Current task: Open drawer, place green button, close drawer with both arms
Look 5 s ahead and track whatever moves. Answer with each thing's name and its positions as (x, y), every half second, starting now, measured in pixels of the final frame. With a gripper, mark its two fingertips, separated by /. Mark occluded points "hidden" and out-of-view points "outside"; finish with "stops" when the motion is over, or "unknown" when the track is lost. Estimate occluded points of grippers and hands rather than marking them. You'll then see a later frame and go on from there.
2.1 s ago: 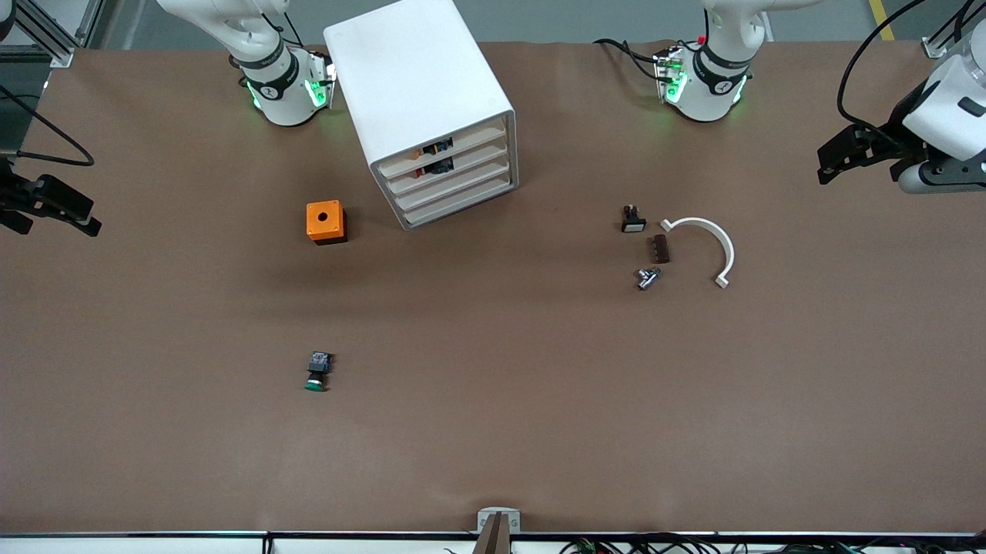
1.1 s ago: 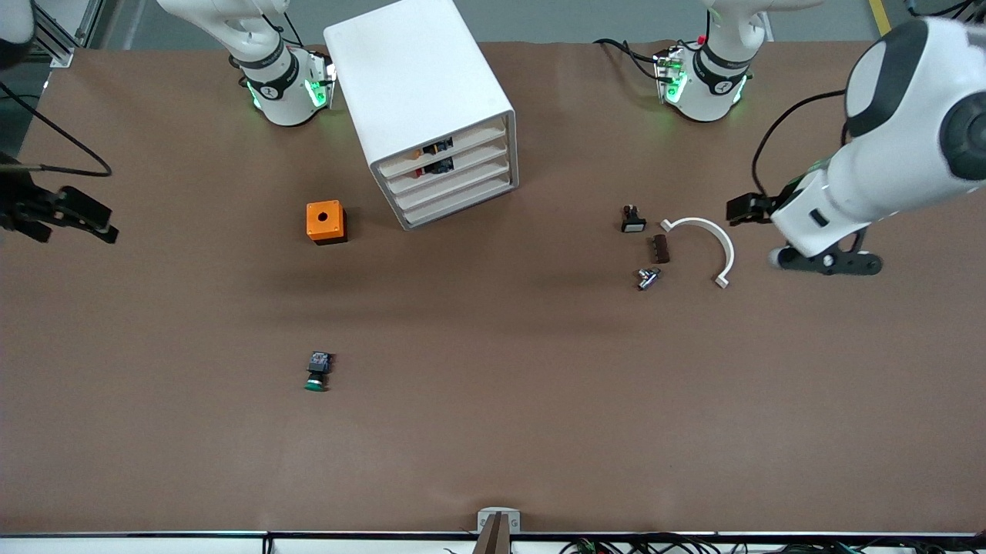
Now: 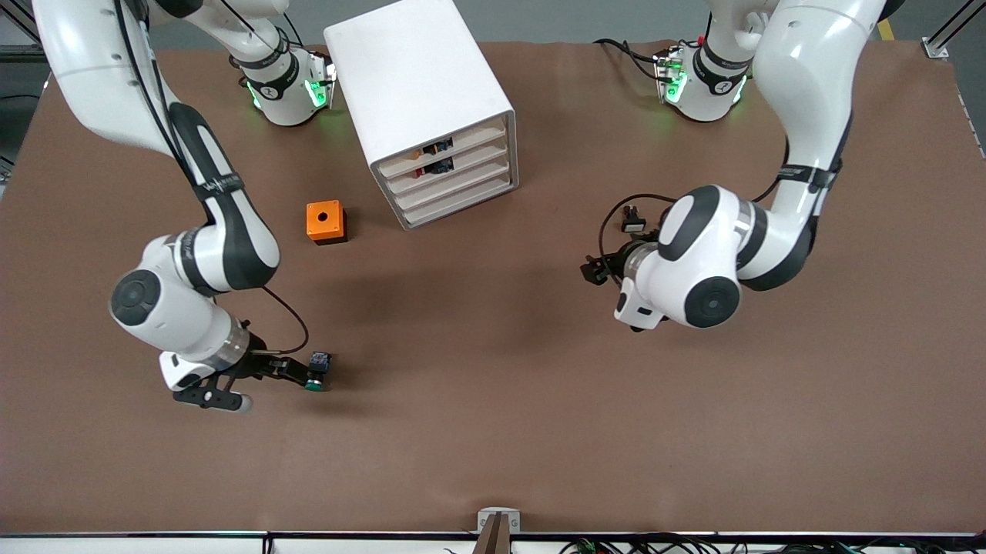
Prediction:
green push button: (319, 371) (319, 371) (314, 367) (307, 361) (299, 355) (298, 328) (303, 285) (346, 256) (409, 241) (448, 240) (458, 250)
white drawer: (437, 148) (437, 148) (437, 148) (437, 148) (437, 148) (437, 148) (437, 148) (449, 174) (461, 203) stops
robot's left gripper: (591, 259)/(631, 239) (552, 258)/(580, 224) (542, 253)/(559, 215) (510, 228)/(511, 193) (486, 208)/(482, 186) (471, 192)/(466, 174) (465, 178)/(463, 173) (474, 207)/(473, 203) (494, 241)/(493, 235) (496, 259)/(494, 231) (525, 278)/(528, 241)
robot's right gripper: (261, 375)/(301, 381) (286, 375)/(324, 380) (298, 365)/(329, 370) (313, 358)/(329, 361) (307, 347)/(324, 352) (281, 305)/(299, 313) (294, 253)/(312, 266) (350, 229)/(363, 247) (427, 217)/(435, 235) (462, 225)/(468, 242) (467, 234)/(473, 253)

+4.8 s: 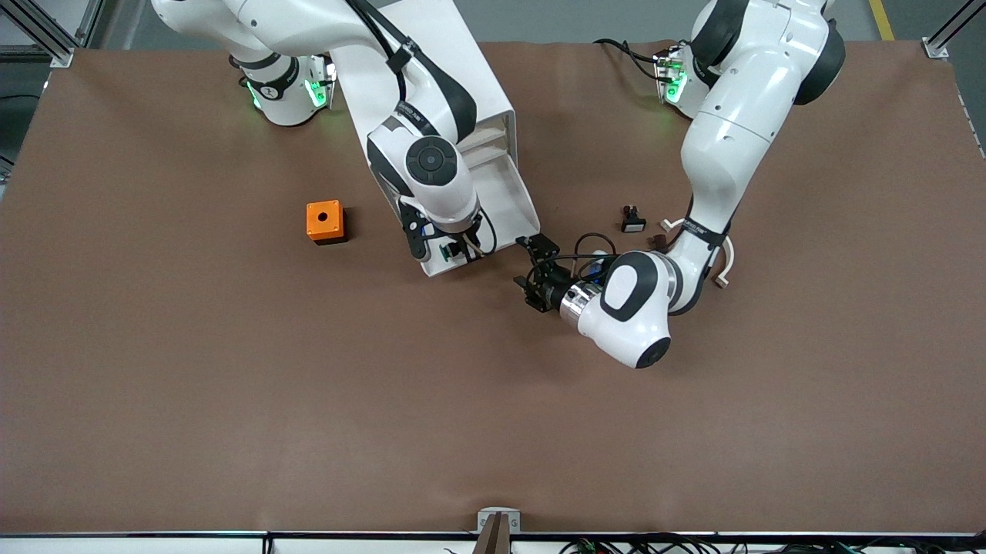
green push button: (458, 249) (459, 251) (459, 251) (459, 251) (444, 218) (438, 202) (433, 189) stops
white drawer: (464, 209) (464, 209) (464, 209) (464, 209) (448, 175) (442, 160) (437, 148) stops
robot's left gripper: (515, 276)/(517, 240) (533, 280)/(545, 240) (528, 282)/(556, 249) (494, 266)/(528, 244) (462, 230)/(498, 213) (450, 205)/(485, 188) (455, 221)/(489, 201) (539, 275)/(577, 246) (624, 261)/(668, 228) (755, 240)/(810, 213) (816, 214)/(878, 199)
robot's right gripper: (467, 233)/(473, 250) (466, 227)/(476, 261) (382, 250)/(408, 289) (254, 270)/(297, 299) (103, 258)/(162, 259) (71, 240)/(134, 239) (52, 234)/(117, 234) (40, 227)/(107, 227) stops

